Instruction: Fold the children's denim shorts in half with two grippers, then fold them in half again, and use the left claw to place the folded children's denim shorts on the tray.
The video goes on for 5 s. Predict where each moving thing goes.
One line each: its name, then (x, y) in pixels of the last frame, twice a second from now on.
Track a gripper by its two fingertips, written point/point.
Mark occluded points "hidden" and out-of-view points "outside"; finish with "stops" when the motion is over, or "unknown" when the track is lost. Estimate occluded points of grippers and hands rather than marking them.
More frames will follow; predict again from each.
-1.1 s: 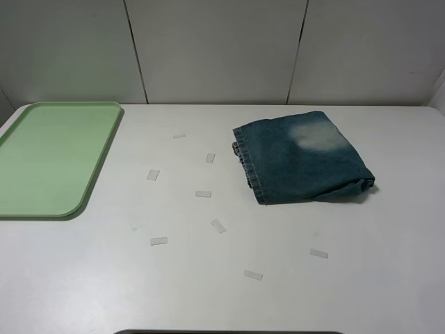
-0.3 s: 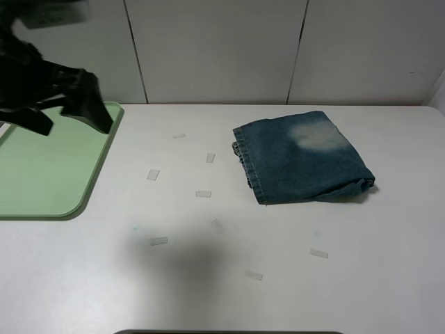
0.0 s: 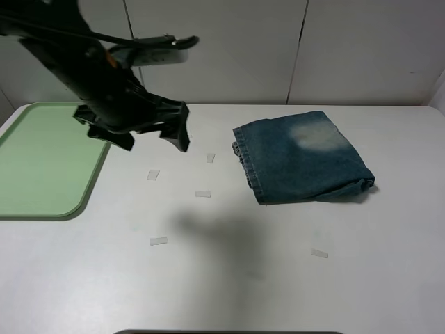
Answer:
folded denim shorts: (300, 158) (300, 158) (300, 158) (301, 158) (303, 157) (304, 157) (291, 156) (236, 149) (164, 138) (99, 132) (63, 133)
left black gripper: (129, 150)/(186, 152) (206, 158)/(257, 161) (238, 167)/(286, 168) (244, 173)/(286, 172) (254, 170)/(282, 168) (260, 170)/(276, 169) (252, 163)/(259, 162) (200, 134)/(207, 134) (134, 115)/(140, 115) (66, 114)/(72, 113) (26, 120)/(32, 119)

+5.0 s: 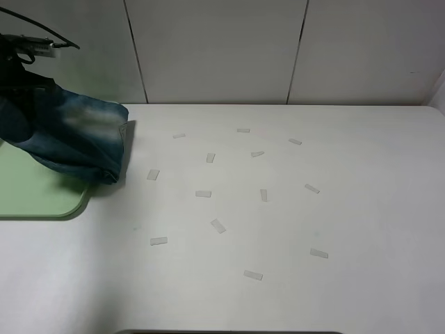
folded denim shorts: (63, 133) (54, 130) (48, 127) (49, 129) (49, 138) stops
left black gripper: (26, 120)/(32, 119) (14, 122)/(20, 121) (4, 121)/(10, 120) (0, 120)/(24, 118) (0, 120)/(29, 118) outside outside outside outside outside outside

